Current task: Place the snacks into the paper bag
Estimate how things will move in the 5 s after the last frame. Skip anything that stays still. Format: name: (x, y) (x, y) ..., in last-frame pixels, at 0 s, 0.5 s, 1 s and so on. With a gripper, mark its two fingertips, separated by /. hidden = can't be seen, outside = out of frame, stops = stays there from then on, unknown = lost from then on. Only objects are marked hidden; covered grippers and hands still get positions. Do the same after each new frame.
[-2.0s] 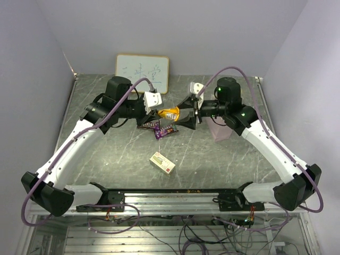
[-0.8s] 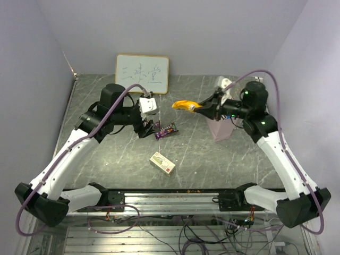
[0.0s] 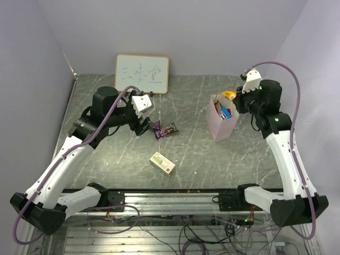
yellow snack packet: (231, 96) (226, 98) (223, 98) (223, 99) hidden hidden hidden hidden hidden hidden hidden
robot's left gripper: (148, 107)/(155, 124) (147, 107)/(155, 124) (147, 107)/(155, 125) (147, 108)/(155, 125) (147, 108)/(154, 125) (142, 109)/(151, 124) (141, 110)/(150, 126) (142, 111)/(150, 126) (143, 112)/(151, 127) stops
robot's right gripper: (235, 100)/(237, 99) (230, 101)/(232, 100) (226, 100)/(228, 99) (225, 100)/(230, 98) (223, 100)/(229, 98) (226, 95)/(232, 92) (223, 114)/(226, 112) (222, 116)/(225, 115) (226, 111)/(227, 111) (228, 113)/(229, 112) (222, 118)/(226, 116)

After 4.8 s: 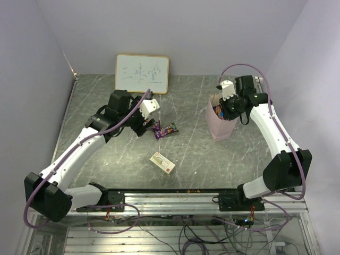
brown and purple candy packet: (149, 125) (149, 125) (149, 125) (149, 125) (149, 123) (148, 118) (148, 112) (158, 110) (160, 108) (161, 107) (178, 98)
robot's left gripper: (144, 113)/(152, 127) (145, 114)/(153, 127) (143, 113)/(147, 127) (147, 116)/(147, 129) (147, 123)/(147, 129) (143, 124)/(144, 127) (146, 112)/(147, 115) (156, 109)/(157, 113) (157, 108)/(158, 112) (158, 108)/(159, 112) (152, 102)/(159, 117)
robot's right gripper: (224, 117)/(225, 117) (223, 114)/(230, 110) (224, 107)/(234, 102) (222, 112)/(231, 106) (221, 112)/(229, 107) (214, 107)/(221, 101) (187, 104)/(192, 96) (171, 109)/(174, 101) (169, 110)/(171, 105) (169, 107)/(169, 105) (185, 97)/(186, 96)

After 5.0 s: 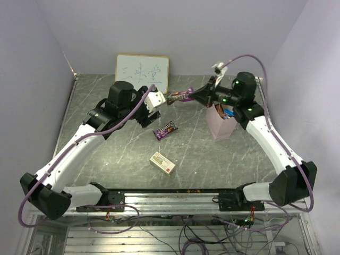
brown and purple candy packet: (180, 97) (223, 80) (231, 94) (227, 98) (223, 101) (222, 105) (222, 106) (222, 106) (222, 106) hidden hidden
robot's left gripper: (151, 102)/(159, 117) (145, 102)/(154, 120) (143, 102)/(153, 120) (143, 102)/(152, 120) (143, 102)/(152, 120) (142, 103)/(151, 121) (143, 107)/(152, 125) (146, 113)/(153, 129) (152, 118)/(159, 131) (157, 124)/(164, 136) (161, 128)/(168, 139)
robot's right gripper: (189, 95)/(189, 95) (231, 81)/(232, 81) (238, 92)/(239, 92) (233, 94)/(233, 93) (226, 97)/(226, 96) (224, 101)/(225, 100) (221, 106)/(225, 104) (223, 97)/(236, 91) (223, 109)/(238, 101) (223, 112)/(238, 104) (223, 112)/(237, 104)

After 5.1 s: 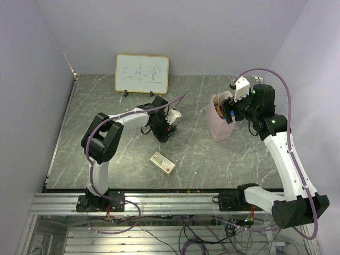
purple candy packet: (165, 131) hidden hidden hidden hidden hidden (167, 110) (202, 93) (230, 91) (231, 96) (222, 103)
robot's left gripper: (160, 131)/(167, 142) (162, 134)/(165, 139) (163, 121)/(165, 127) (161, 115)/(162, 121) (162, 116)/(164, 122) (163, 117)/(165, 123) (161, 114)/(165, 128) (148, 111)/(157, 128) (144, 109)/(154, 125) stops
robot's right gripper: (223, 112)/(237, 105) (221, 113)/(235, 105) (212, 109)/(221, 98) (186, 110)/(191, 99) (170, 114)/(173, 106) (169, 109)/(170, 106) (173, 106)/(173, 106) (209, 89)/(210, 88) (243, 86)/(244, 85) (237, 89)/(238, 89) (222, 95)/(222, 95)

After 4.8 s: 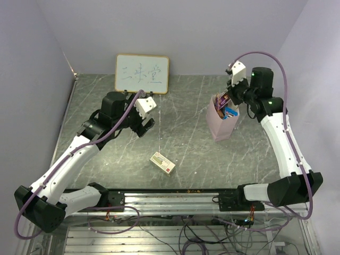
purple candy packet: (224, 100) (220, 105) (218, 109) stops
robot's left gripper: (143, 109)/(153, 125) (143, 109)/(153, 125) (143, 110)/(153, 126) (142, 110)/(152, 126) (142, 110)/(152, 126) (142, 110)/(152, 126) (142, 111)/(152, 127) (142, 111)/(152, 127) (141, 109)/(151, 125) (116, 98)/(134, 108) (95, 95)/(115, 99)
robot's right gripper: (227, 93)/(228, 92) (220, 101)/(221, 100) (218, 105)/(219, 104) (222, 105)/(223, 104) (218, 109)/(221, 106) (220, 108)/(227, 104) (219, 105)/(227, 100) (221, 105)/(223, 103) (218, 106)/(222, 103) (222, 99)/(234, 93) (221, 97)/(241, 90)

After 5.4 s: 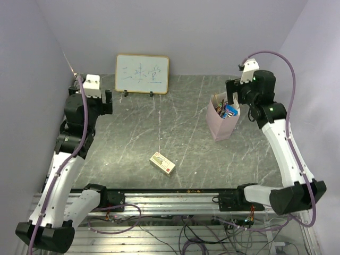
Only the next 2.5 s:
robot's left gripper: (86, 94)/(108, 96) (76, 91)/(100, 94) (81, 95)/(104, 98) (83, 97)/(106, 101) stops
robot's right gripper: (229, 93)/(251, 88) (249, 101)/(274, 99) (248, 101)/(273, 99) (247, 102)/(272, 100) (246, 104)/(271, 101) (245, 104)/(269, 102)

